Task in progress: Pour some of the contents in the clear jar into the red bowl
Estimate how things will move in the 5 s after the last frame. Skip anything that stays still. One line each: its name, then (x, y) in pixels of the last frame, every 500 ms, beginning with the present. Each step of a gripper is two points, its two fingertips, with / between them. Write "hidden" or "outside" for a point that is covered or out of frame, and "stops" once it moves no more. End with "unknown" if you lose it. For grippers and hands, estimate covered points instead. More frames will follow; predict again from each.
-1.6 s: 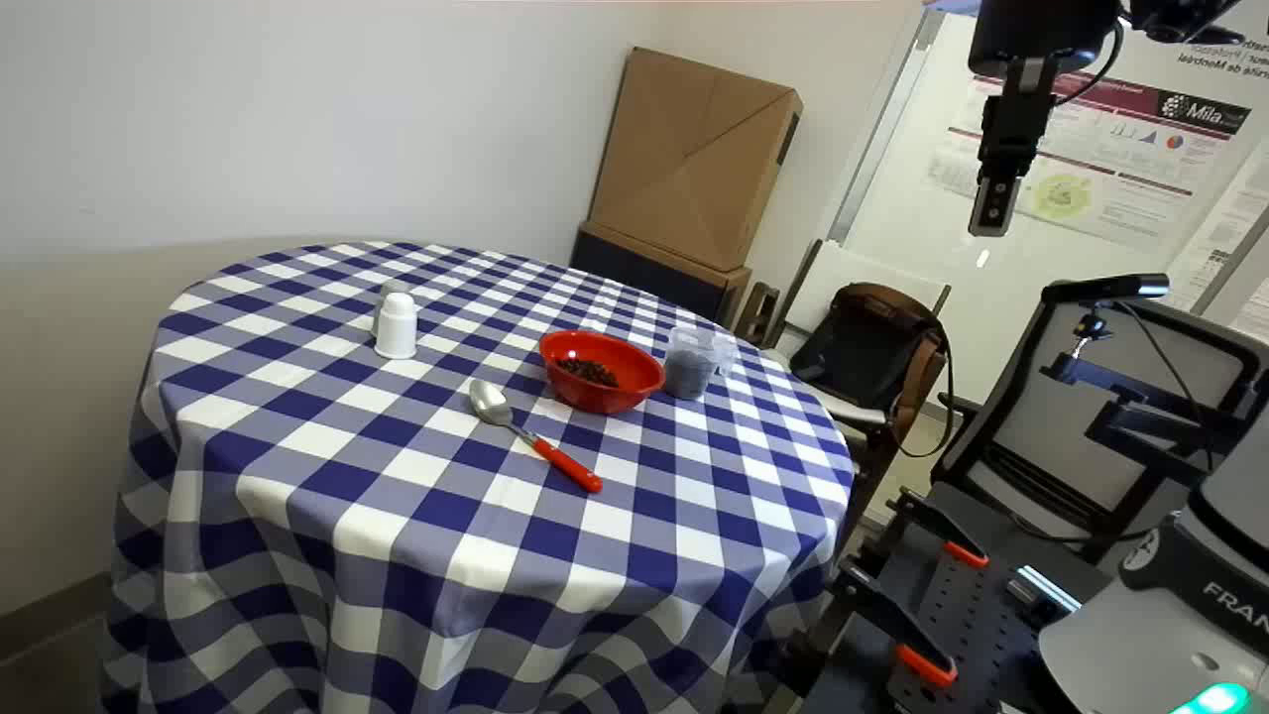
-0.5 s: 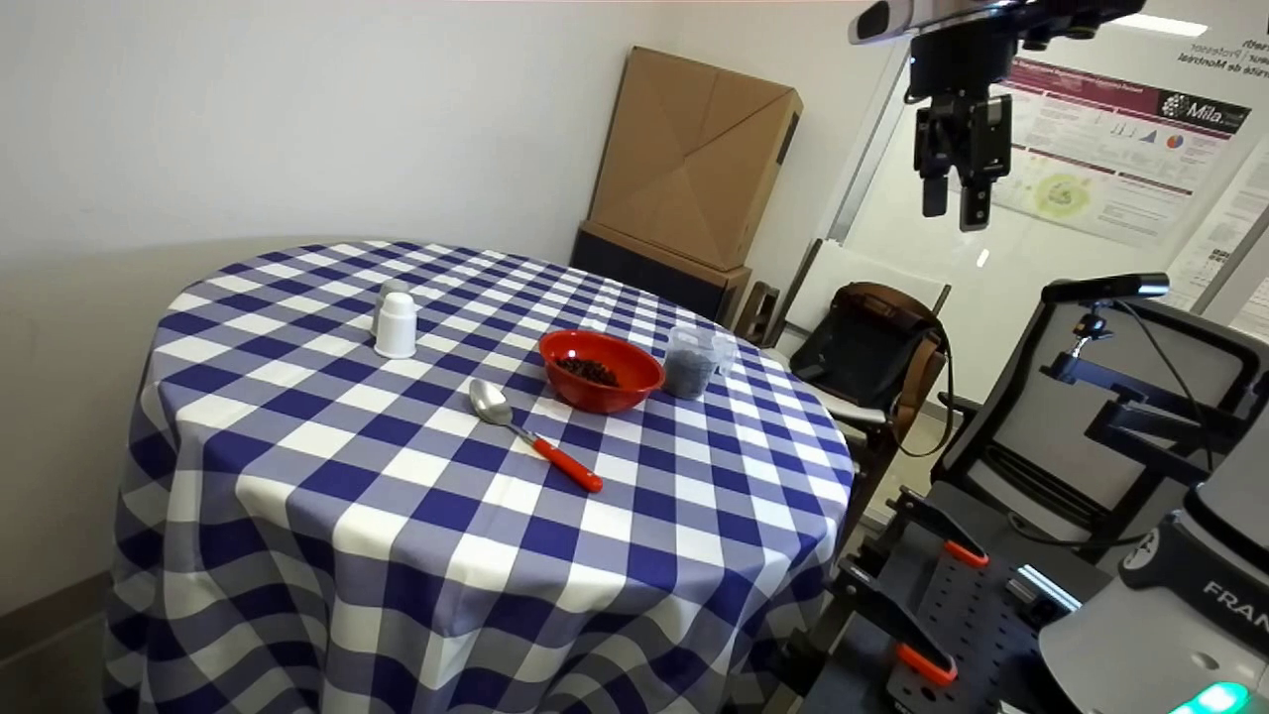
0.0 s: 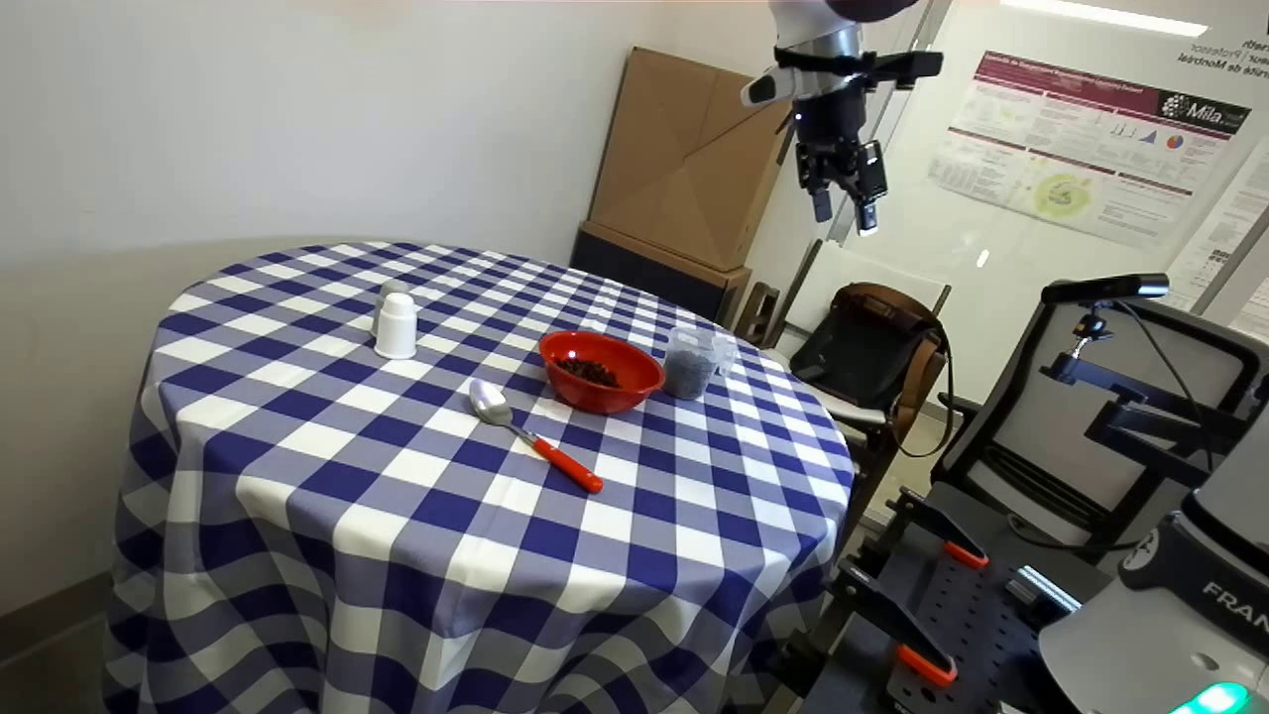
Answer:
clear plastic measuring jar: (692, 363) (692, 363) (692, 363) (692, 363) (692, 363) (692, 363) (692, 365) (689, 364) (677, 341) (680, 300) (680, 278)
gripper: (825, 219)/(864, 232) (756, 257)/(801, 268) (737, 291)/(785, 303) (736, 319)/(783, 332) (718, 327)/(765, 340) (705, 340)/(750, 352) (713, 355)/(733, 361) (712, 357)/(724, 361) (700, 334)/(712, 338) (711, 278)/(723, 284) (712, 245)/(725, 252)

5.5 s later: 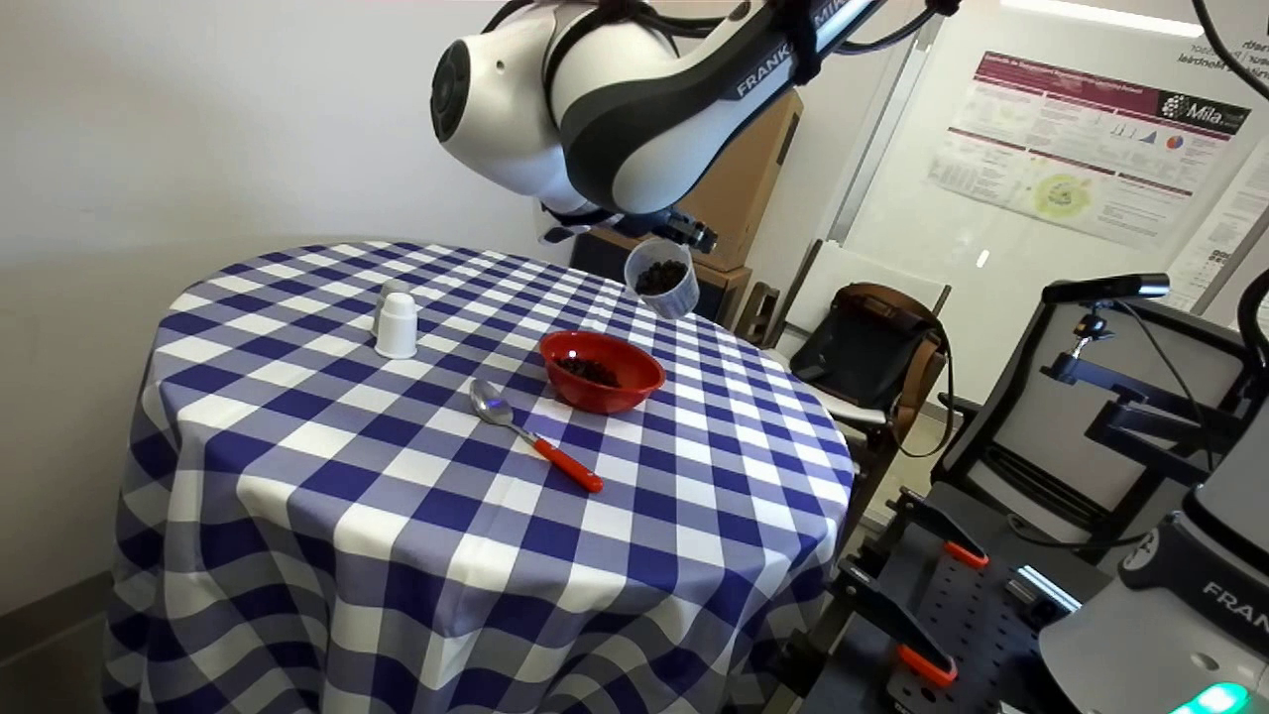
clear plastic measuring jar: (662, 278) (653, 294) (638, 299) (634, 297) (630, 292) (626, 288) (627, 283) (662, 282) (686, 307) (679, 330) (676, 341)
gripper: (693, 236)/(706, 243) (677, 243)/(690, 249) (647, 241)/(662, 247) (643, 238)/(658, 244) (653, 252)/(666, 257) (646, 264)/(659, 267) (651, 254)/(664, 255) (680, 268)/(693, 270) (707, 297)/(720, 299) (693, 316)/(707, 317) (684, 327)/(698, 328)

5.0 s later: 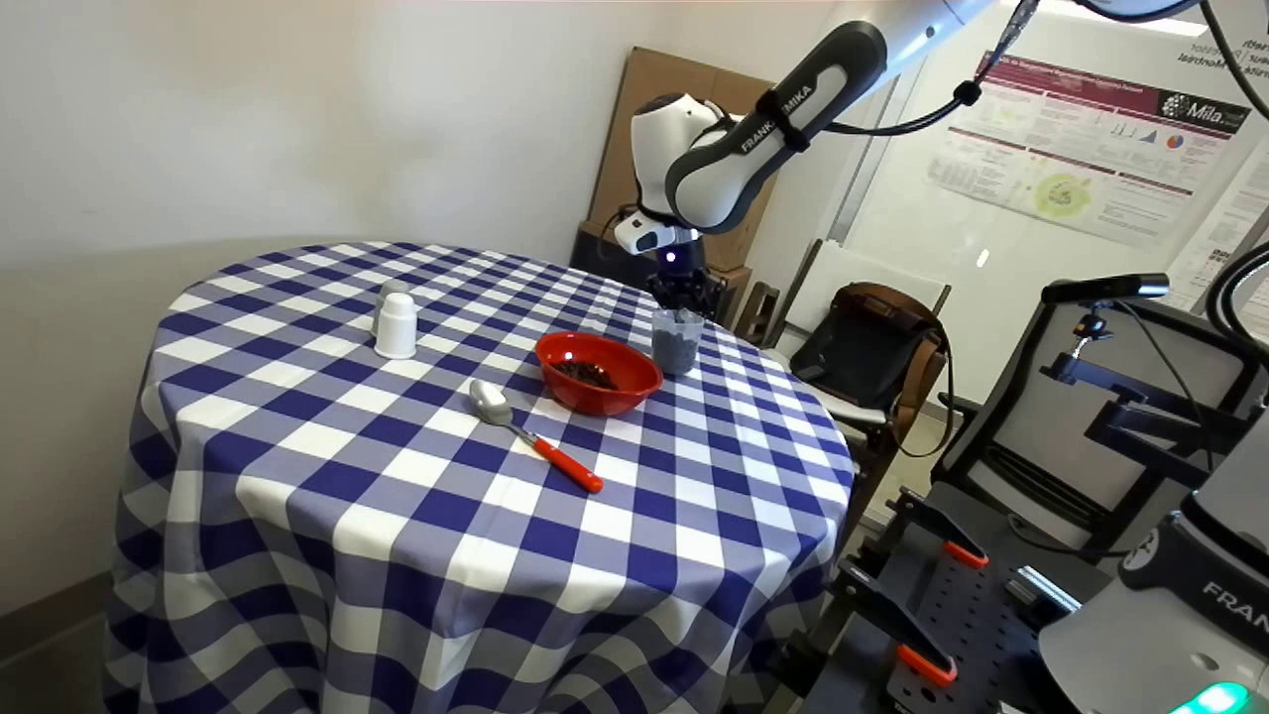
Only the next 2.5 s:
gripper: (684, 327)/(698, 328) (681, 328)/(719, 332) (705, 303)/(755, 311) (771, 272)/(829, 273) (761, 257)/(817, 250) (754, 229)/(788, 214)

